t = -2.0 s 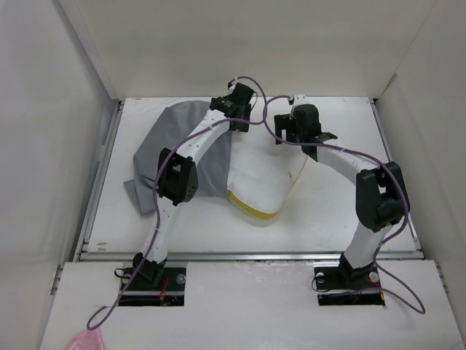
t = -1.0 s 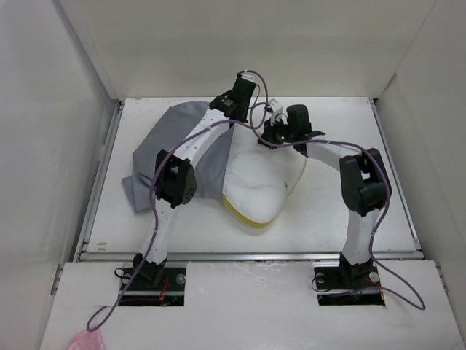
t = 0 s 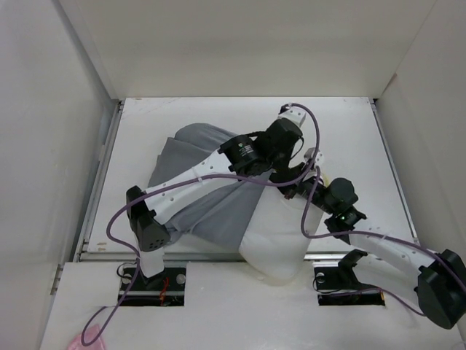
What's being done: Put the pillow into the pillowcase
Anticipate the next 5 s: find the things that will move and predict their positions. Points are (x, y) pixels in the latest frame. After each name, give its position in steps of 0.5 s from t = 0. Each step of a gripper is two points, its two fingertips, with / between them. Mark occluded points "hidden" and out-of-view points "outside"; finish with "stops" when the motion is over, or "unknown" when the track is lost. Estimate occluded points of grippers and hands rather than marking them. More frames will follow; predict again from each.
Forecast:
white pillow with yellow edge: (273, 215) (262, 204) (256, 207) (255, 208) (253, 203) (261, 189) (252, 195) (252, 195) (252, 195) (258, 192) (271, 183)
gray pillowcase: (210, 185) (218, 161) (215, 159) (215, 159) (216, 155) (229, 140) (247, 146) (248, 146) (248, 146) (251, 144) (259, 138)
robot's left gripper: (284, 158)/(286, 159) (310, 177)/(311, 178) (271, 171)/(272, 172) (258, 147)/(260, 147) (271, 151)/(273, 152) (302, 169)/(303, 170) (279, 182)/(304, 192) (217, 174)/(247, 171) (174, 213)/(197, 198) (167, 206)/(189, 188) (195, 200)/(218, 194)
robot's right gripper: (265, 173)/(265, 173) (278, 163)/(278, 163) (275, 160)/(287, 162) (274, 186)/(296, 183) (273, 190)/(273, 190) (281, 163)/(281, 163) (285, 167)/(303, 172) (277, 199)/(299, 197) (218, 222)/(240, 207) (214, 221)/(227, 216) (256, 191)/(256, 191)

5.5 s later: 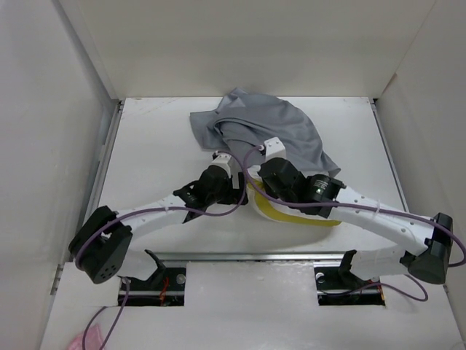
white pillow with yellow edge: (285, 174) (287, 175) (283, 173) (274, 159) (258, 162) (255, 167) (252, 167) (246, 167) (243, 160) (243, 150) (244, 147)
gray pillowcase: (267, 133) (269, 131) (269, 133) (261, 136) (252, 143) (250, 144) (247, 146) (247, 146) (245, 140) stops
robot's left gripper: (226, 191)/(250, 194) (241, 170)/(248, 170) (232, 169)/(233, 169) (228, 190)/(229, 190) (218, 198)/(220, 198) (196, 192)/(221, 188) (227, 211)/(254, 221) (251, 214)/(275, 230) (253, 206)/(255, 206) (249, 188)/(252, 189) (250, 182)/(252, 182)
robot's right gripper: (267, 181)/(267, 181) (265, 173)/(265, 172) (266, 168)/(266, 168) (257, 134)/(257, 134) (228, 142)/(234, 141) (222, 193)/(239, 174) (290, 181)/(316, 183) (304, 184)/(328, 190) (293, 198)/(316, 199) (274, 191)/(294, 187) (281, 178)/(281, 178)

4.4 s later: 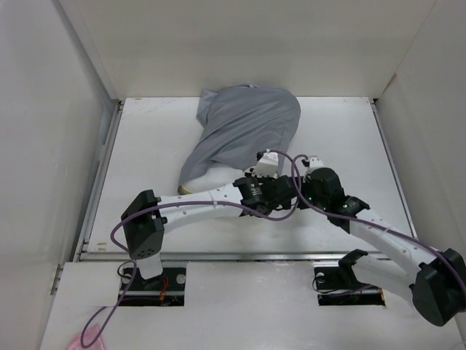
white pillow with yellow edge: (242, 151) (244, 148) hidden (268, 152) (267, 160) (267, 160) (268, 160) hidden (272, 153) hidden hidden
gray pillowcase: (244, 134) (245, 137) (253, 143) (269, 148) (267, 162) (267, 163) (268, 163) (268, 155) (269, 156) (268, 163) (267, 167)
robot's left gripper: (250, 188)/(252, 189) (249, 185)/(252, 186) (258, 174)/(260, 173) (245, 193)/(273, 187) (216, 223)/(239, 217) (218, 206)/(219, 205) (228, 200)/(229, 200) (250, 187)/(251, 186) (241, 186)/(245, 184) (200, 218)/(206, 211) (179, 222)/(199, 201)
robot's right gripper: (278, 198)/(298, 195) (282, 175)/(282, 175) (288, 207)/(288, 207) (289, 216)/(289, 216) (284, 221)/(297, 213) (251, 196)/(268, 184) (251, 182)/(251, 182) (240, 170)/(240, 170) (242, 175)/(242, 175) (243, 207)/(244, 206) (246, 216)/(261, 201)

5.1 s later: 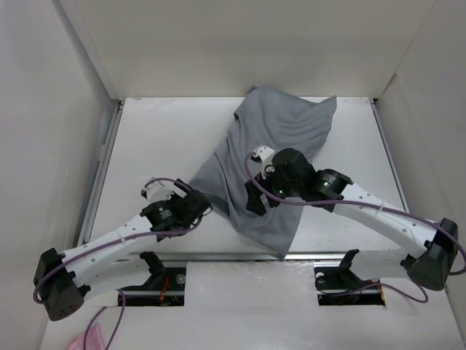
gray pillowcase: (267, 167) (267, 167) (267, 167) (267, 167) (267, 167) (244, 166) (239, 169) (239, 170) (242, 173) (244, 174) (245, 175)
robot's left gripper: (177, 216)/(196, 195) (189, 193)/(205, 181) (180, 185)/(181, 184) (182, 191)/(191, 185) (194, 184)/(195, 183) (151, 202)/(154, 197) (146, 200)/(161, 177) (150, 186)/(168, 164) (152, 183)/(171, 163) (167, 177)/(190, 161) (196, 183)/(221, 176)
robot's right gripper: (246, 208)/(262, 193) (239, 184)/(259, 172) (240, 182)/(261, 170) (240, 183)/(261, 171) (241, 182)/(262, 171) (244, 181)/(265, 169) (247, 190)/(267, 179) (248, 198)/(255, 196) (277, 222)/(278, 222) (271, 199)/(291, 196) (302, 143)/(324, 150)

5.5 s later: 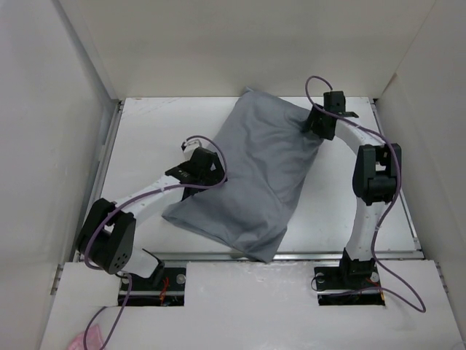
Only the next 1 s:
robot's left gripper: (198, 187)/(222, 178) (183, 178)/(208, 166) (147, 111)/(173, 92)
robot's right gripper: (307, 130)/(322, 136) (328, 115)/(348, 123) (342, 82)/(367, 89)

